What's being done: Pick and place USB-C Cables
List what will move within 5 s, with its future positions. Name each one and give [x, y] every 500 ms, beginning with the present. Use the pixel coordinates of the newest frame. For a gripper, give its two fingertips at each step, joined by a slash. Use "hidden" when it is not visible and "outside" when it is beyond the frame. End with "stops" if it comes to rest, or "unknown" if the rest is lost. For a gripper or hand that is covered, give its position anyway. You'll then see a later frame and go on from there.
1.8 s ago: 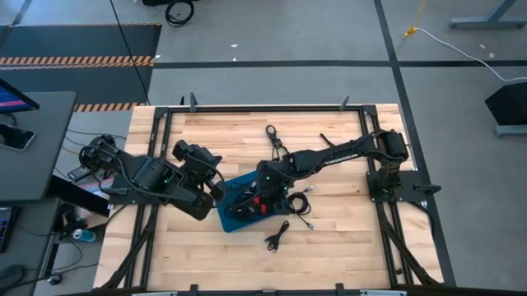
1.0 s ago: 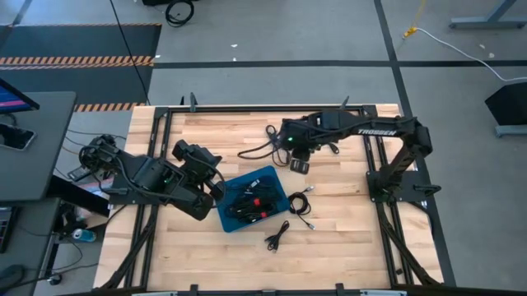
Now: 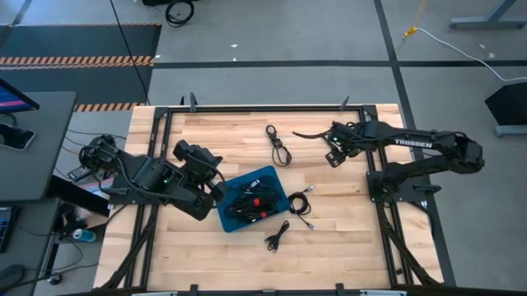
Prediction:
short black bundled cable: [330, 144] hidden hidden hidden hidden [318, 149] [297, 160] [268, 170] hidden hidden [261, 182]
robot's right gripper: [335, 155]/[346, 149] [327, 148]/[337, 142] [325, 154]/[334, 147] [328, 153]/[336, 146] [332, 151]/[334, 150] [323, 156]/[324, 155] [295, 162]/[296, 160] [273, 192]/[273, 190] [270, 203]/[269, 202] [260, 180]/[260, 179] [268, 177]/[267, 175]

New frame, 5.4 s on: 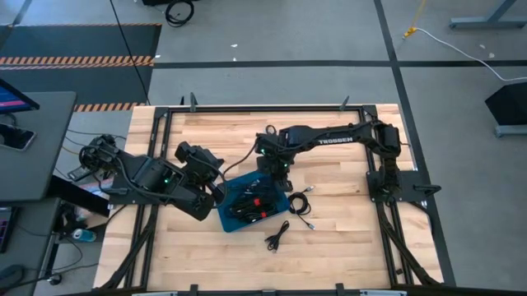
robot's right gripper: [271, 186]/[271, 185] [267, 187]/[266, 186] [273, 189]/[273, 187] [269, 189]/[268, 183] [261, 161]/[261, 153] [282, 156]/[286, 149] [285, 167]/[290, 161] [279, 163]/[284, 157] [280, 159]/[287, 150] [280, 160]/[288, 152] [281, 164]/[289, 158]

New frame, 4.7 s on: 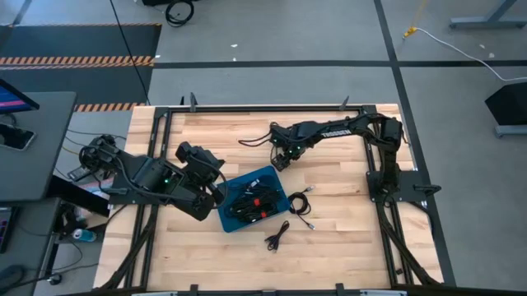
long black looped cable: [278, 146] [278, 146] [274, 148] [264, 153] [259, 137] [261, 154] [252, 178] [244, 189] [244, 187] [245, 188] [247, 192]
robot's right gripper: [281, 164]/[290, 157] [278, 164]/[286, 158] [274, 165]/[282, 159] [280, 159]/[281, 159] [276, 144]/[277, 144] [280, 157]/[281, 157] [281, 185]/[281, 185] [261, 179]/[261, 178] [262, 171]/[262, 171] [263, 175]/[263, 175] [263, 181]/[263, 180]

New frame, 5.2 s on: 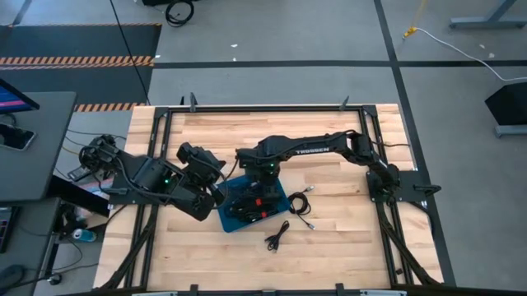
robot's right gripper: [267, 183]/[267, 182] [268, 184]/[268, 178] [263, 177]/[262, 170] [275, 186]/[274, 179] [286, 161]/[287, 153] [329, 124]/[331, 116] [350, 125]/[353, 118] [326, 169]/[329, 164] [315, 202]/[319, 195] [315, 203]/[317, 193] [303, 212]/[305, 202]

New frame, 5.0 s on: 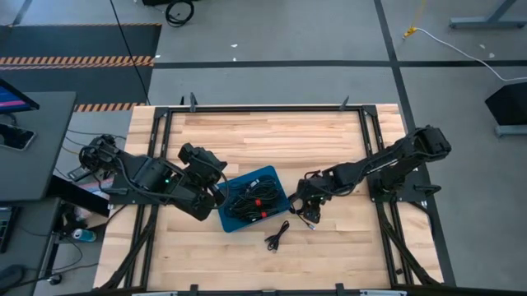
black coiled cable with silver plugs: [301, 205] [301, 205] [301, 205] [303, 204] [306, 208] [296, 196] [278, 191] [259, 195] [251, 199] stops
robot's right gripper: [303, 212]/[305, 202] [302, 205]/[306, 195] [300, 203]/[305, 194] [301, 203]/[305, 195] [305, 201]/[305, 201] [294, 194]/[295, 193] [270, 177]/[270, 175] [258, 188]/[258, 187] [243, 188]/[243, 187] [243, 188]/[243, 187] [253, 192]/[253, 191]

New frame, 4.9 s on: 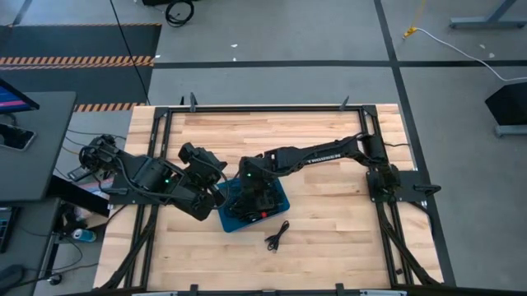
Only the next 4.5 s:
small black tied cable: [277, 237] [277, 237] [277, 237] [277, 237] [277, 237] [277, 237] [277, 237] [277, 237] [271, 233] [254, 210]
robot's right gripper: [251, 193]/[251, 192] [251, 194]/[250, 190] [253, 192]/[251, 182] [281, 208]/[278, 197] [283, 227]/[279, 216] [285, 240]/[281, 231] [282, 238]/[278, 229] [286, 237]/[282, 228] [285, 236]/[285, 235] [266, 209]/[265, 208]

